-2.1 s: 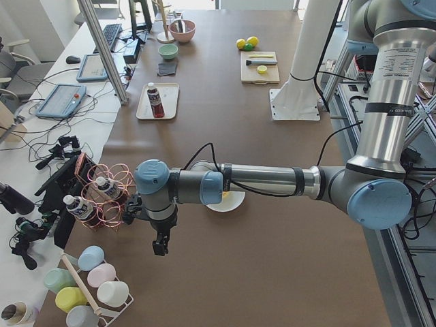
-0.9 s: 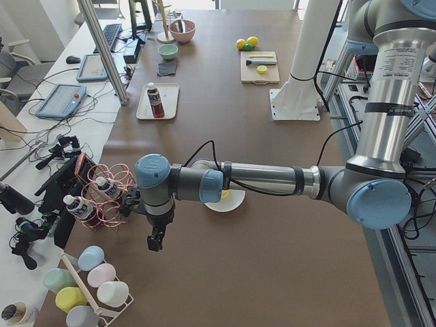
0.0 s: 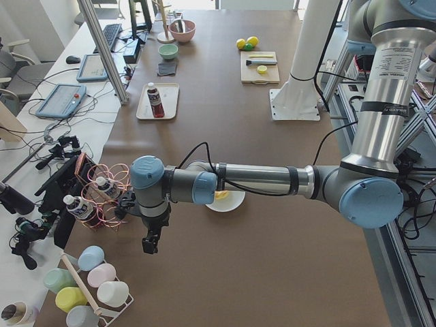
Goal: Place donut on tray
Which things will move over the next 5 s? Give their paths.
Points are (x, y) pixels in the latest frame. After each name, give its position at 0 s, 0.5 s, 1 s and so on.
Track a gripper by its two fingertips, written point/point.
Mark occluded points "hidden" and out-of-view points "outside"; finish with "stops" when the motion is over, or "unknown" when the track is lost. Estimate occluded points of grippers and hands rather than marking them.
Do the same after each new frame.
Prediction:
robot's left gripper: (155, 251)/(165, 227) (155, 251)/(166, 227) (157, 252)/(167, 228) (159, 251)/(169, 227) (164, 249)/(173, 225) (168, 247)/(176, 223) (181, 242)/(186, 219) (195, 226)/(199, 205) (206, 222)/(210, 202) (209, 218)/(213, 199) (208, 216)/(212, 200)

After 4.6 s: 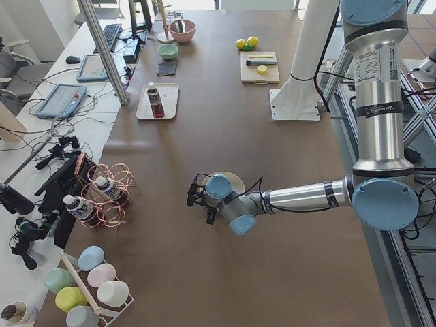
white plate: (224, 191) (221, 188) (218, 186) (215, 174) (208, 157) (190, 137) (177, 118) (187, 104) (197, 90) (202, 82) (206, 80)
golden donut: hidden hidden hidden hidden (213, 160) hidden hidden hidden (196, 91) (202, 83) (206, 80)
robot's left gripper: (209, 218)/(213, 200) (209, 214)/(211, 202) (210, 210)/(211, 203) (213, 200)/(213, 200) (208, 181)/(208, 180) (192, 156)/(192, 155) (183, 130)/(183, 129) (195, 112)/(195, 111) (203, 100)/(203, 100) (209, 93)/(209, 92) (213, 90)/(213, 89)
robot's right gripper: (212, 4)/outside (212, 4)/outside (212, 4)/outside (211, 4)/outside (210, 4)/outside (204, 11)/(206, 7) (200, 24)/(202, 21) (195, 34)/(198, 32) (198, 46)/(202, 44) (206, 60)/(210, 57) (211, 66)/(216, 62)

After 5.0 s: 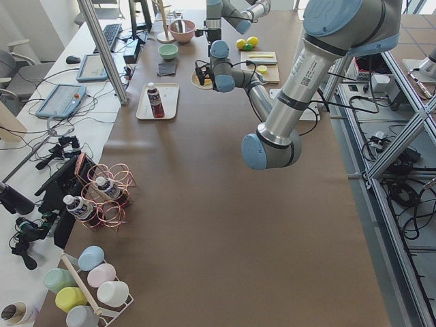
white plate: (206, 80) (206, 79) (206, 79) (206, 79) (206, 80) (206, 80) (206, 80) (206, 80) (205, 79) (204, 80) (196, 75)
golden donut: (206, 80) (205, 80) (205, 80) (205, 80) (204, 80) (204, 80) (203, 80) (202, 80) (201, 79) (200, 80) (192, 75)
robot's left gripper: (213, 90)/(213, 89) (214, 89)/(214, 89) (215, 88)/(215, 88) (215, 90)/(214, 90) (214, 90)/(214, 89) (215, 91)/(214, 91) (215, 91)/(214, 90) (215, 90)/(214, 90) (215, 92)/(213, 87) (215, 94)/(210, 79) (206, 93)/(200, 78)

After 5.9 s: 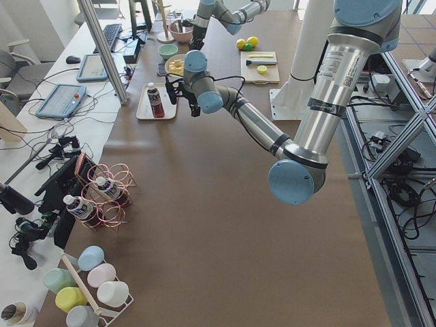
white plate: (181, 65) (168, 77) (156, 88) (155, 92) stops
golden donut: (178, 65) (164, 77) (151, 89) (150, 93) stops
robot's left gripper: (192, 115)/(186, 98) (189, 118)/(183, 101) (184, 122)/(179, 105) (182, 124)/(177, 107) (181, 124)/(177, 107) (181, 123)/(176, 105) (180, 124)/(175, 106) (173, 139)/(171, 120) (163, 165)/(166, 145) (163, 200)/(172, 179) (170, 226)/(178, 202)
robot's right gripper: (191, 60)/(191, 60) (174, 69)/(174, 68) (165, 81)/(165, 81) (165, 86)/(165, 86) (161, 82)/(168, 81) (170, 57)/(178, 54) (191, 39)/(195, 32) (203, 17)/(202, 7) (209, 2)/outside (214, 5)/outside (214, 9)/(212, 4)

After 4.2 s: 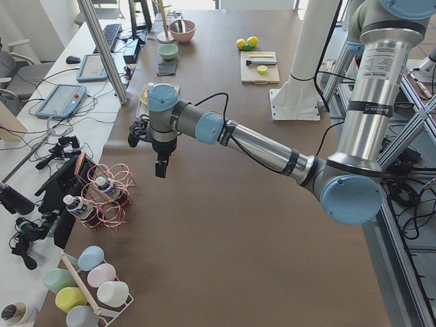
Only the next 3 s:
robot's left gripper: (162, 179)/(168, 159) (166, 216)/(175, 193) (171, 226)/(177, 202) (172, 229)/(174, 205) (165, 238)/(168, 212) (166, 242)/(169, 216) (169, 243)/(171, 217)
robot's right gripper: (212, 3)/outside (214, 7)/(212, 1) stops

